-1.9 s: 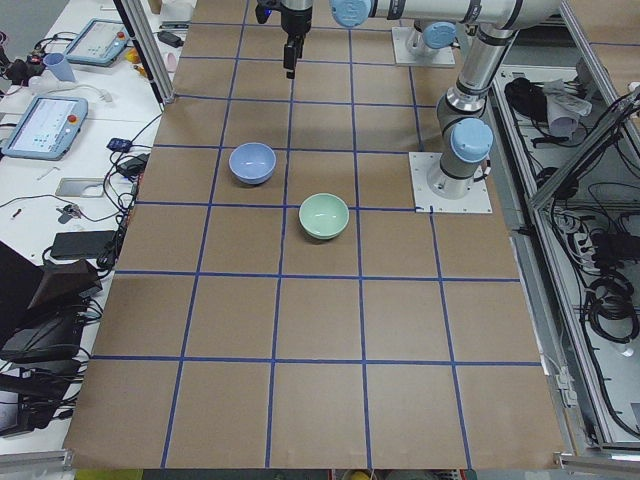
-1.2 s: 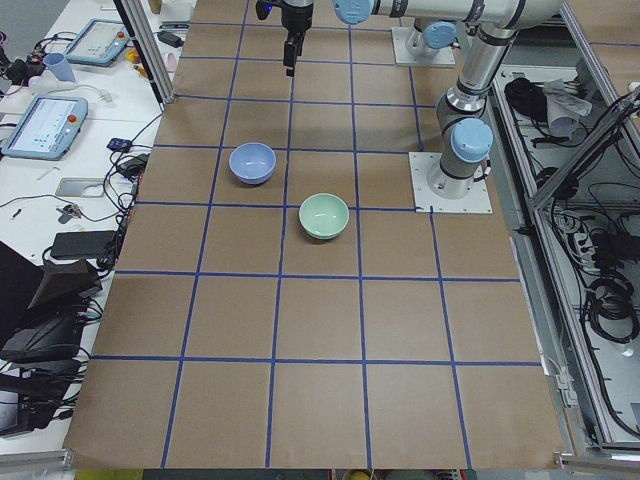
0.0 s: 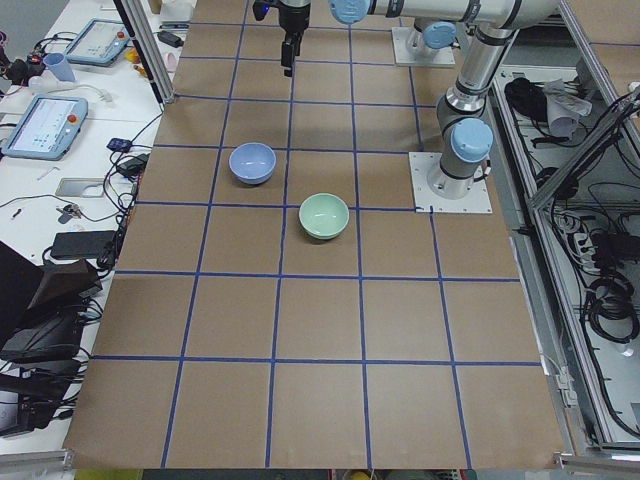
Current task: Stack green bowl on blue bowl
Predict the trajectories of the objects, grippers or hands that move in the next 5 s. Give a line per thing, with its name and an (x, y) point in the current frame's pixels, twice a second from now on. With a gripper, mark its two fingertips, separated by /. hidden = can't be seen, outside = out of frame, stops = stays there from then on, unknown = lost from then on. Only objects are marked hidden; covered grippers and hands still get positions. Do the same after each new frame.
robot's left gripper: (289, 78)/(296, 59) (289, 82)/(295, 63) (288, 110)/(290, 87) (294, 153)/(296, 128) (300, 196)/(303, 169) (307, 223)/(311, 196) (309, 234)/(313, 207) (316, 244)/(320, 217) (326, 247)/(328, 221) (329, 251)/(330, 224) (331, 251)/(330, 226)

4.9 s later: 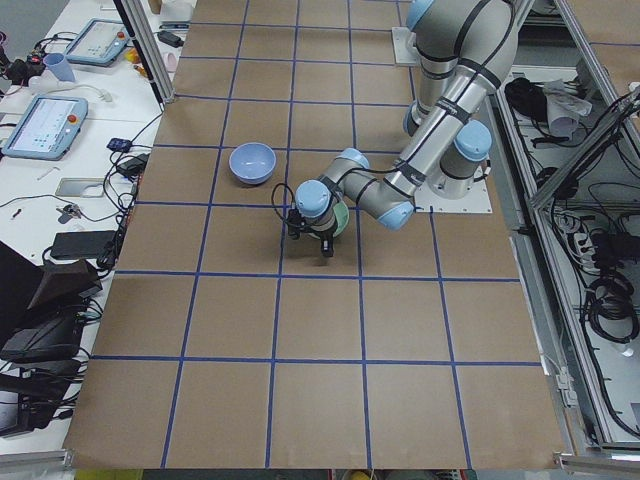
green bowl: (324, 216) (326, 216) (327, 216) (327, 214) (324, 210) (311, 199) (292, 183) (275, 166) (263, 157) (252, 148) (249, 147)
robot's left gripper: (331, 251)/(330, 225) (332, 247)/(331, 229) (331, 239)/(331, 235) (331, 239)/(331, 235) (328, 236)/(328, 233) (316, 220)/(316, 217) (290, 207)/(290, 204) (274, 190)/(274, 187) (260, 175)/(260, 172) (251, 170)/(251, 167) (249, 170)/(249, 167)

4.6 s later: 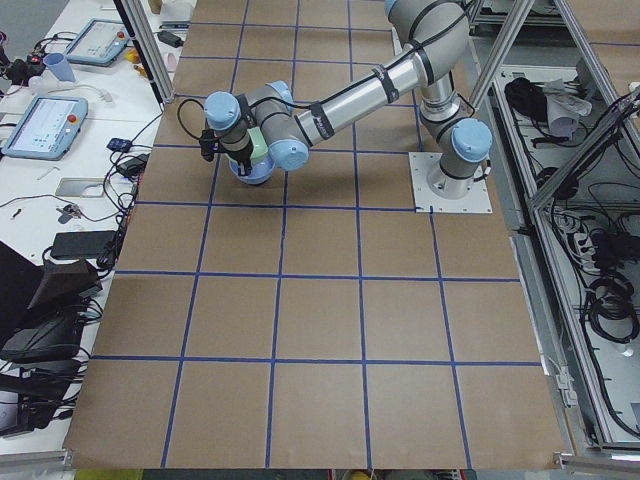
green bowl: (249, 146) (249, 147) (248, 148) (248, 151) (250, 157) stops
robot's left gripper: (250, 170)/(250, 167) (249, 170)/(249, 167) (248, 168)/(248, 165) (250, 169)/(250, 165) (252, 175)/(251, 153) (251, 150)/(253, 128) (260, 110)/(266, 90) (277, 84)/(283, 65) (284, 75)/(291, 57) stops

